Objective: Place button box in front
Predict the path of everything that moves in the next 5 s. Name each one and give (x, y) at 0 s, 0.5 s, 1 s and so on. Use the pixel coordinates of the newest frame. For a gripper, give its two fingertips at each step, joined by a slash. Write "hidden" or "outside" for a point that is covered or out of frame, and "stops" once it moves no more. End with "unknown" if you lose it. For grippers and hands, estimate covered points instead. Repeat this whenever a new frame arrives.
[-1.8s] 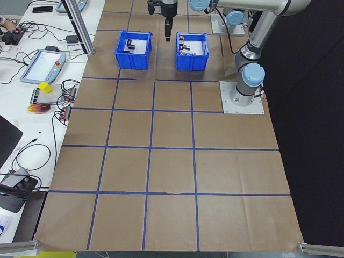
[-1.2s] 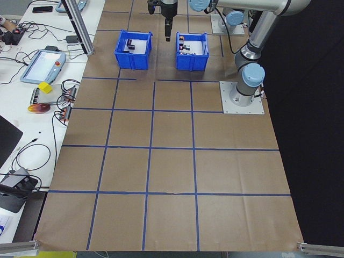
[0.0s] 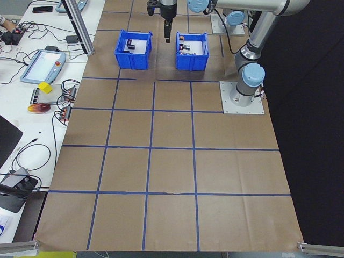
blue bin with dark cylinders: (133, 50) (133, 50) (133, 50) (133, 50) (133, 50) (133, 50) (132, 50) (130, 47) (124, 31) (123, 17) (136, 7)
blue bin with buttons: (192, 52) (192, 52) (192, 52) (192, 52) (192, 52) (192, 52) (192, 52) (192, 52) (192, 52) (189, 51) (178, 48)
left gripper: outside outside (140, 14)/(154, 15) (140, 26)/(154, 27) (140, 37)/(155, 38) (140, 46)/(154, 46) (142, 44)/(150, 45) (143, 40)/(146, 41) (137, 25)/(140, 25) (132, 13)/(135, 13) outside
right gripper: (167, 43)/(168, 36) (166, 43)/(167, 36) (166, 43)/(166, 37) (179, 44)/(175, 38) (194, 45)/(184, 39) (211, 44)/(196, 42) (210, 47)/(197, 45) (208, 50)/(199, 48) (208, 50)/(202, 49) (205, 50)/(202, 49) (195, 47)/(192, 46)

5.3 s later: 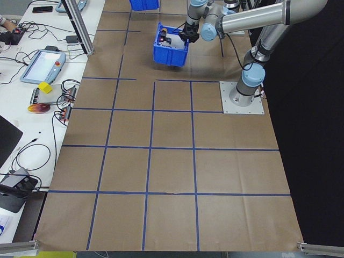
blue bin with dark cylinders: (144, 1) (152, 2) (160, 2) (161, 2) (161, 2) (162, 5) (166, 9) (172, 12) (176, 19) (178, 30) (178, 43)
blue bin with buttons: (171, 46) (149, 45) (129, 44) (129, 44) (131, 48) (133, 50) stops
left gripper: outside outside outside outside outside (174, 2)/(176, 2) (177, 3)/(180, 3) (185, 5)/(187, 5) (189, 12)/(192, 12) (190, 23)/(194, 24) (191, 38)/(194, 38)
right gripper: (188, 45)/(185, 44) (165, 43)/(162, 42) (145, 42)/(141, 41) (146, 41)/(142, 40) (148, 42)/(141, 40) (153, 37)/(143, 35) (161, 32)/(151, 29) (170, 29)/(163, 23) (175, 33)/(171, 27) (176, 37)/(175, 31) (174, 41)/(174, 35)

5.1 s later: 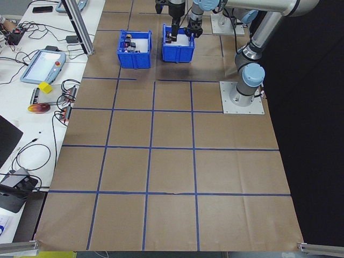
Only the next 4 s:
left gripper: (191, 39)/(194, 40) (190, 40)/(194, 40) (189, 39)/(193, 40) (184, 32)/(193, 32) (180, 25)/(193, 26) outside outside outside outside

